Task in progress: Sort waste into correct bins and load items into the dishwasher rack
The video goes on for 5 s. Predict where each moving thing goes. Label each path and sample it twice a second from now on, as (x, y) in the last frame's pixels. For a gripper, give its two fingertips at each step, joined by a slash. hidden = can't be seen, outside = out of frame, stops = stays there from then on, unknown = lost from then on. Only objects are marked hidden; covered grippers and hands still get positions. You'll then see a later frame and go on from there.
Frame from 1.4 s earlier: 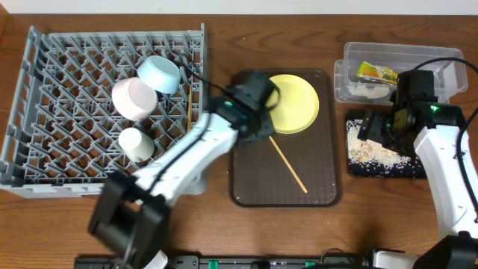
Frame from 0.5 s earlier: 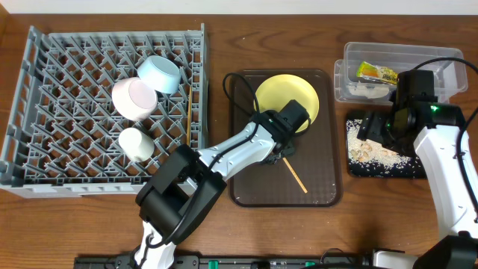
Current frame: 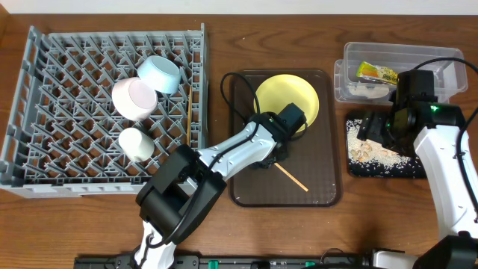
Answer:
wooden chopstick: (276, 164) (263, 156) (249, 147) (231, 139) (209, 132) (192, 126) (194, 127) stops
robot's left gripper: (257, 160)/(270, 156) (265, 154)/(267, 154) (250, 147)/(251, 147) (225, 104)/(226, 104) (187, 99)/(188, 99) (183, 104)/(199, 104) (229, 89)/(247, 96) (291, 91)/(307, 103) (299, 120)/(311, 132) (299, 128)/(304, 134) (298, 131)/(299, 131)

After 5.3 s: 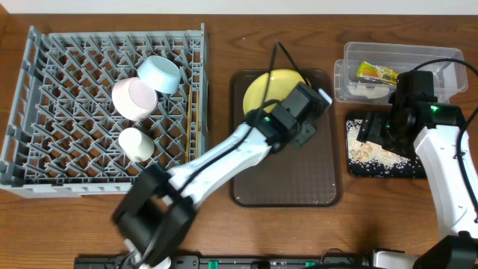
yellow plate: (275, 99) (217, 83) (188, 77) (185, 90) (190, 105) (194, 110) stops
robot's left gripper: (302, 120)/(303, 120) (245, 83)/(246, 83) (185, 65)/(185, 65) (187, 73)/(187, 72) (178, 88)/(185, 75) (150, 84)/(170, 67) (110, 122)/(143, 105) (118, 142)/(156, 132) (119, 165)/(160, 158) stops
robot's right gripper: (363, 134)/(393, 146) (363, 134)/(394, 146) (363, 134)/(393, 146) (363, 134)/(393, 146) (363, 135)/(394, 147) (362, 125)/(395, 137) (339, 101)/(375, 102) (353, 119)/(391, 125) (367, 141)/(409, 149) (364, 157)/(406, 165) (368, 148)/(411, 156)

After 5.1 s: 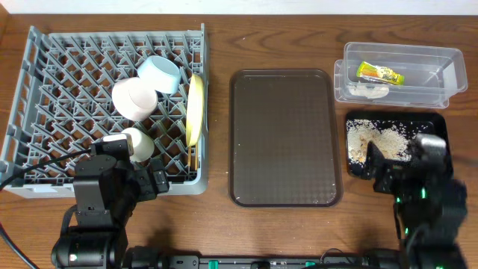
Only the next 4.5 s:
robot's left gripper: (118, 165)/(160, 158) (119, 165)/(161, 158) (119, 165)/(161, 158) (119, 165)/(161, 158) (119, 171)/(161, 164) (127, 159)/(166, 155) (130, 155)/(168, 151) stops
robot's right gripper: (371, 142)/(415, 149) (360, 146)/(402, 146) (348, 154)/(387, 152) stops

